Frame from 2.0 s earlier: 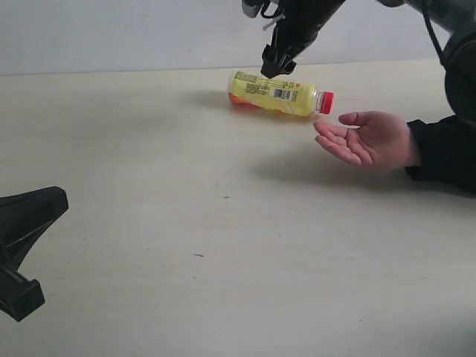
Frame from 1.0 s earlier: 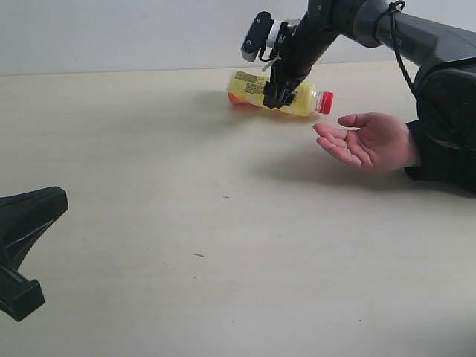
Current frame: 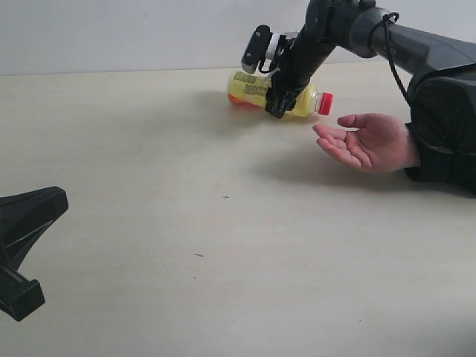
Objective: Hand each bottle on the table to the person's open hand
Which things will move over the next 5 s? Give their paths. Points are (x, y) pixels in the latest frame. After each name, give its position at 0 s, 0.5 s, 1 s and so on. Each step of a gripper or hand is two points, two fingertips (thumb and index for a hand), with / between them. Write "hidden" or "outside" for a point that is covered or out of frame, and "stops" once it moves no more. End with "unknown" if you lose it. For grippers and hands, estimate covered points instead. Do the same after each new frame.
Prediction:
yellow bottle with red cap: (277, 96) (293, 48) (323, 34) (362, 44) (379, 72) (379, 70) (370, 87) (369, 104) (369, 119) (369, 130) (368, 133)
person's hand: (338, 120)/(314, 127) (339, 120)/(314, 127) (340, 121)/(314, 127) (339, 121)/(313, 127) (340, 121)/(314, 126) (340, 121)/(315, 126) (339, 122)/(315, 126) (340, 121)/(316, 125) (341, 121)/(317, 123) (344, 120)/(318, 123) (348, 119)/(319, 123)
robot's right gripper: (272, 111)/(282, 87) (270, 53)/(293, 34) (291, 23)/(326, 14) (328, 39)/(372, 33) (344, 80)/(391, 77) (344, 70)/(391, 68) (338, 89)/(382, 87) (340, 118)/(382, 114) (338, 133)/(379, 128) (342, 134)/(383, 128) (335, 135)/(391, 126)

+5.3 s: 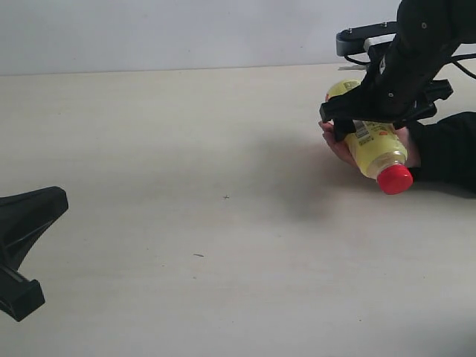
yellow bottle with red cap: (367, 135) (367, 135) (388, 116) hidden hidden hidden hidden hidden hidden hidden hidden
person's hand: (351, 119)/(320, 123) (356, 118)/(320, 123) (379, 95)/(344, 99) outside outside outside outside outside outside outside outside
robot's right gripper: (335, 135)/(391, 126) (345, 98)/(405, 88) (393, 71)/(394, 71) (466, 58)/(467, 58) outside outside outside outside outside outside outside

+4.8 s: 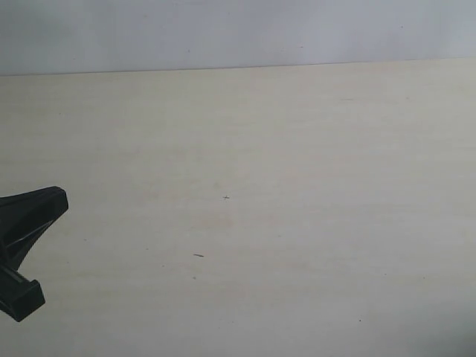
robot's left gripper: (74, 199)/(74, 199) (74, 199)/(74, 200) (74, 199)/(74, 200) outside outside outside outside outside stops

